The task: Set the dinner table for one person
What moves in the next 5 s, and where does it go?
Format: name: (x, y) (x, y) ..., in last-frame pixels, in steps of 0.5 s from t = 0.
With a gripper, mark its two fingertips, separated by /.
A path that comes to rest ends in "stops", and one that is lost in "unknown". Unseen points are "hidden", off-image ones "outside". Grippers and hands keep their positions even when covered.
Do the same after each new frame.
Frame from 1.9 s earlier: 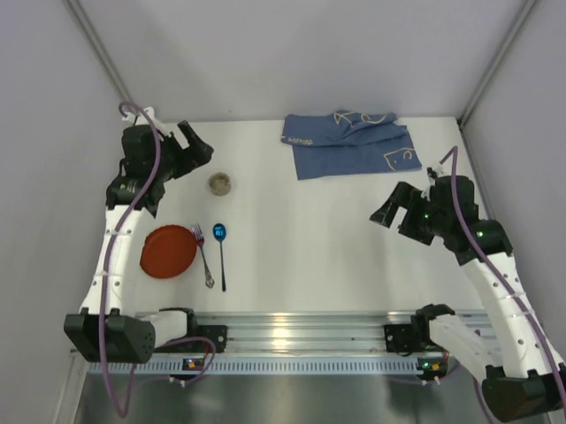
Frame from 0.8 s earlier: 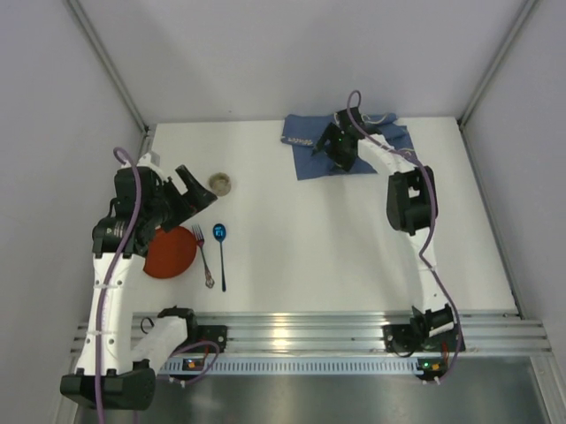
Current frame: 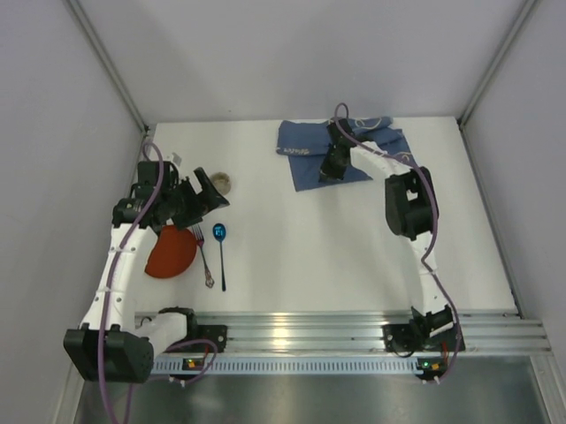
blue cloth placemat: (343, 152) (352, 205) (355, 209) (355, 209) (356, 209) (355, 209) (342, 205) (337, 193) (338, 192) (328, 217) (323, 231)
robot's left gripper: (203, 218)/(227, 203) (198, 219)/(223, 203) (261, 237)/(290, 234) (278, 239)/(304, 235) (297, 234)/(297, 234) (290, 228)/(290, 228) (256, 205)/(256, 205) (251, 211)/(251, 211) (257, 195)/(257, 194) (227, 267)/(253, 251) (238, 252)/(264, 238)
robot's right gripper: (320, 181)/(321, 182) (386, 243)/(386, 243) (393, 232)/(423, 248) (381, 256)/(405, 270) (370, 256)/(385, 265) (372, 259)/(373, 259) (418, 236)/(419, 236) (415, 209)/(415, 210) (414, 220)/(414, 220) (394, 256)/(414, 284) (398, 235)/(400, 237)

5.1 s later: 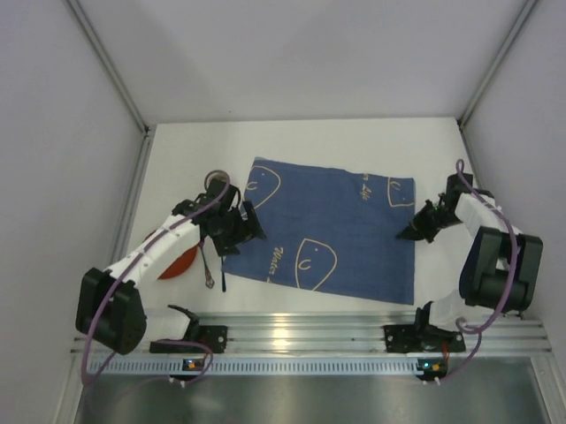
blue metallic spoon: (221, 254) (221, 254) (221, 254) (221, 254) (221, 254) (225, 251) (221, 233) (289, 208) (333, 207) (346, 206) (353, 204)
robot's left gripper: (240, 251)/(265, 238) (244, 266)/(268, 254) (246, 265)/(271, 254) (220, 240)/(249, 229) (208, 258)/(227, 251) (223, 250)/(227, 249) (218, 241)/(218, 241) (289, 194)/(289, 194) (343, 206)/(343, 206) (342, 202)/(342, 202) (348, 195)/(348, 195)
robot's right gripper: (397, 236)/(397, 236) (386, 224)/(386, 224) (385, 219)/(386, 219) (367, 205)/(389, 218) (376, 265)/(400, 273) (380, 274)/(405, 281) (374, 274)/(397, 281) (351, 235)/(363, 241) (329, 233)/(339, 236) (331, 234)/(340, 236) (339, 241)/(346, 242)

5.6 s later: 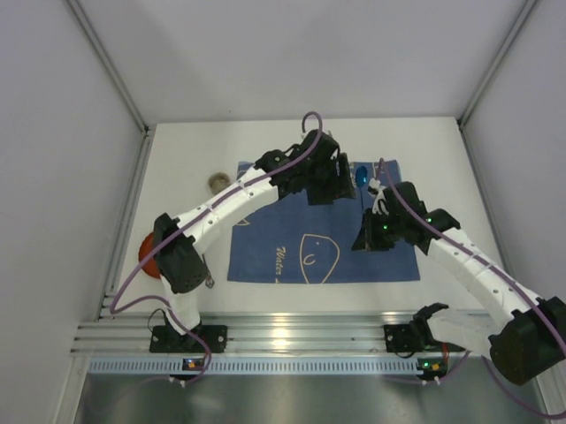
blue metallic spoon: (362, 201) (362, 222) (362, 225) stops
red plate: (167, 252) (169, 252) (169, 252) (169, 252) (169, 252) (168, 253) (191, 250) (300, 229) (321, 233) stops
robot's left gripper: (332, 201)/(355, 196) (264, 226)/(289, 215) (233, 245)/(257, 231) (203, 242)/(228, 228) (183, 244)/(205, 241) (191, 250)/(198, 248) (192, 239)/(192, 239) (322, 220)/(322, 220) (339, 238)/(359, 239) (246, 232)/(271, 226) (205, 260)/(226, 252)
robot's right gripper: (354, 248)/(356, 248) (363, 260)/(365, 260) (359, 263)/(368, 263) (360, 257)/(373, 258) (364, 257)/(377, 258) (365, 258)/(377, 259) (365, 258)/(377, 259) (367, 216)/(394, 218) (381, 242)/(409, 245) (380, 250)/(408, 254) (376, 254)/(403, 256)

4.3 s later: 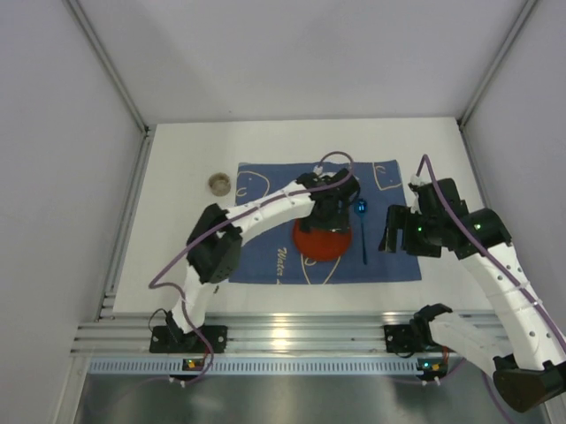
iridescent fork: (210, 259) (210, 259) (210, 259) (221, 234) (240, 214) (277, 231) stops
small beige cup: (219, 184) (219, 184) (219, 184) hidden hidden (219, 184) (219, 184) (226, 181) (246, 175) (287, 172) (319, 171)
robot's left gripper: (310, 231)/(337, 232) (206, 262)/(229, 255) (208, 261)/(219, 256) (217, 256)/(217, 256) (245, 205)/(245, 205) (275, 234)/(275, 234) (230, 204)/(249, 200) (201, 186)/(211, 181) (220, 187)/(222, 186) (297, 185)/(299, 185) (297, 184)/(300, 183)
robot's right gripper: (381, 247)/(410, 250) (377, 254)/(404, 257) (377, 255)/(404, 258) (380, 258)/(407, 259) (376, 257)/(403, 259) (378, 257)/(405, 259) (377, 261)/(404, 264) (367, 247)/(394, 251) (346, 208)/(371, 213) (305, 167)/(325, 173) (313, 185)/(320, 187)

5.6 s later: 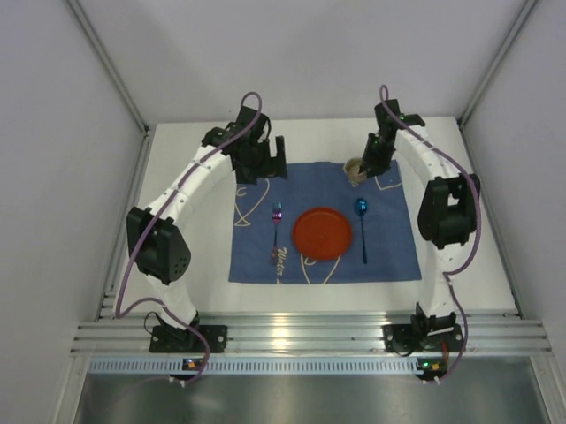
small beige cup: (356, 170) (373, 168) (378, 175) (379, 178) (373, 179) (373, 182) (373, 182) (373, 182) hidden hidden hidden
robot's left gripper: (258, 183)/(287, 178) (249, 190)/(278, 185) (239, 188)/(267, 181) (236, 187)/(263, 179) (236, 186)/(263, 179) (231, 179)/(258, 172) (200, 202)/(227, 201) (192, 226)/(219, 224) (197, 205)/(219, 206) (187, 208)/(214, 206) (187, 208)/(215, 206)
robot's right gripper: (361, 174)/(367, 176) (373, 177)/(378, 179) (380, 182)/(394, 188) (373, 166)/(388, 173) (371, 180)/(387, 186) (384, 144)/(406, 151) (378, 202)/(405, 214) (380, 185)/(408, 195) (361, 188)/(392, 191) (353, 187)/(383, 188) (361, 186)/(393, 187)

